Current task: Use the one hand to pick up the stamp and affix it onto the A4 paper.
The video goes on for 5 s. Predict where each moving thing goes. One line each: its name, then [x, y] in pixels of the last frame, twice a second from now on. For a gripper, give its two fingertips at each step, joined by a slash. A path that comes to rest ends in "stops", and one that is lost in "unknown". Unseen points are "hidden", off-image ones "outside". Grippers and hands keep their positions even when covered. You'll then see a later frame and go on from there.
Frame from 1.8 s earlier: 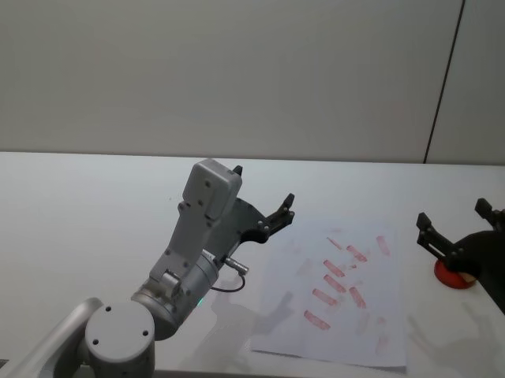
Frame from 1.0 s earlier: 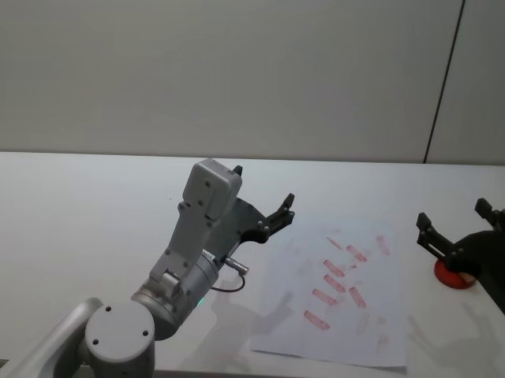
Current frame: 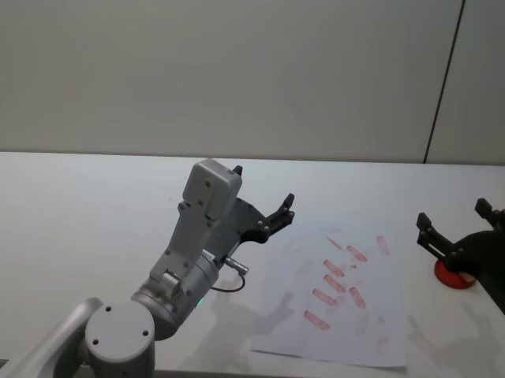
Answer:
robot's right gripper: [420, 219]/[475, 204] [425, 227]/[480, 212] [444, 245]/[498, 231] [456, 241]/outside [461, 244]/outside [455, 246]/[503, 242] [449, 249]/[497, 244] [441, 253]/[488, 248] [436, 256]/[483, 251] [434, 257]/[480, 252] [442, 256]/[470, 253]

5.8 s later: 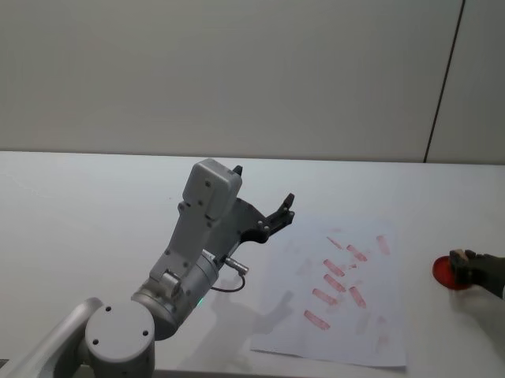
wooden block stamp: [462, 267] [459, 262] [457, 258] [457, 259] [458, 261] [460, 263] [462, 264] [462, 267] [460, 269] [457, 269] [454, 265]
robot's right gripper: [451, 255]/[462, 254] [451, 257]/[462, 255] [447, 249]/[458, 247] [448, 244]/[458, 242] [447, 251]/[458, 249] [450, 252]/[461, 249] [452, 254]/[462, 251] [452, 257]/[462, 255] [449, 259]/[460, 257] [447, 261]/[457, 259] [445, 256]/[455, 254]

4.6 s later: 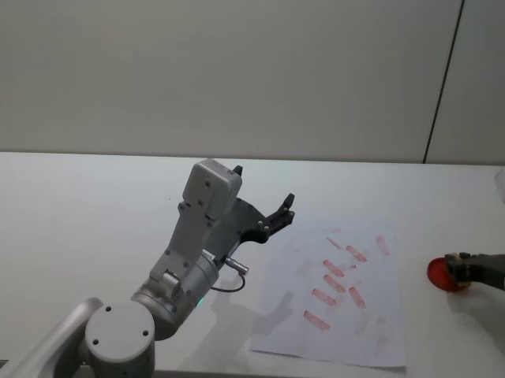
wooden block stamp: [457, 269] [454, 264] [450, 259] [446, 264] [445, 264] [443, 253] [424, 223] [398, 220] [379, 226] [366, 229] [353, 233]
robot's right gripper: [446, 260]/[457, 259] [444, 253]/[455, 251] [439, 247]/[450, 245] [436, 256]/[446, 254] [436, 260]/[446, 258] [433, 244]/[443, 241] [418, 212]/[428, 208] [389, 212]/[398, 207] [369, 223]/[377, 217] [360, 223]/[368, 217] [345, 229]/[353, 223]

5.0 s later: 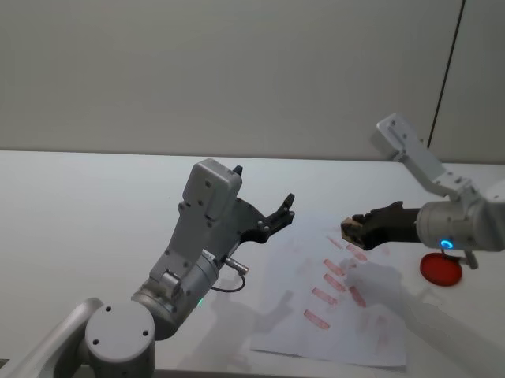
wooden block stamp: [353, 233] [343, 243] [338, 247] [333, 239] [328, 234] [330, 227] [332, 226] [332, 233] [331, 240] [331, 246] [332, 251]
robot's right gripper: [345, 229]/[353, 223] [333, 240]/[340, 234] [331, 245]/[338, 239] [324, 236]/[331, 230] [318, 229]/[325, 223] [321, 223]/[329, 217] [323, 220]/[331, 214] [323, 229]/[330, 222] [321, 235]/[328, 229] [321, 242]/[328, 235] [323, 247]/[330, 241]

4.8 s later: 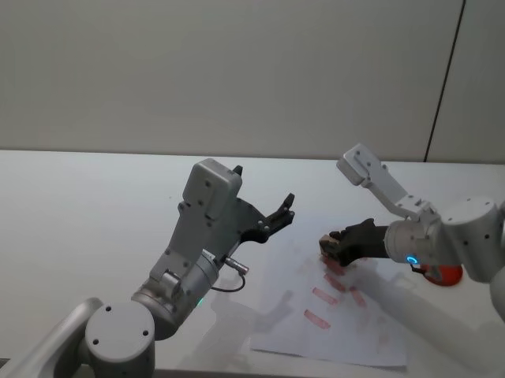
wooden block stamp: [331, 250] [333, 252] [334, 255] [336, 257] [338, 259] [339, 259] [341, 255] [344, 243] [351, 221] [378, 219] [416, 230]
robot's right gripper: [322, 246]/[329, 239] [324, 249]/[331, 242] [327, 252]/[333, 246] [329, 255]/[336, 248] [331, 256]/[338, 250] [333, 258]/[339, 252] [333, 257]/[340, 251] [335, 240]/[343, 234] [341, 216]/[349, 210] [370, 216]/[378, 210] [408, 227]/[417, 222]

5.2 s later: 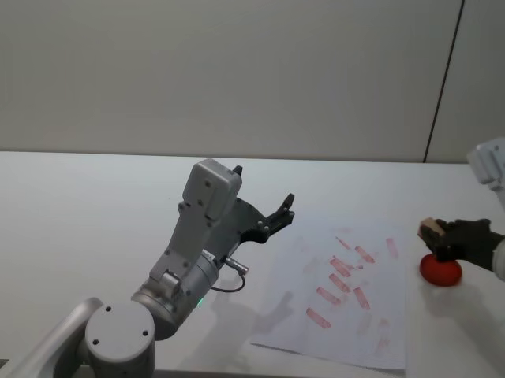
wooden block stamp: [432, 235] [453, 243] [460, 254] [460, 257] [458, 260] [458, 262] [458, 264] stops
robot's right gripper: [421, 230]/[431, 225] [445, 238]/[456, 234] [452, 248]/[462, 245] [451, 251]/[461, 248] [448, 253]/[459, 250] [444, 256]/[461, 251] [434, 259]/[470, 248] [427, 245]/[471, 231] [413, 217]/[458, 200] [381, 207]/[424, 183] [362, 205]/[405, 177]

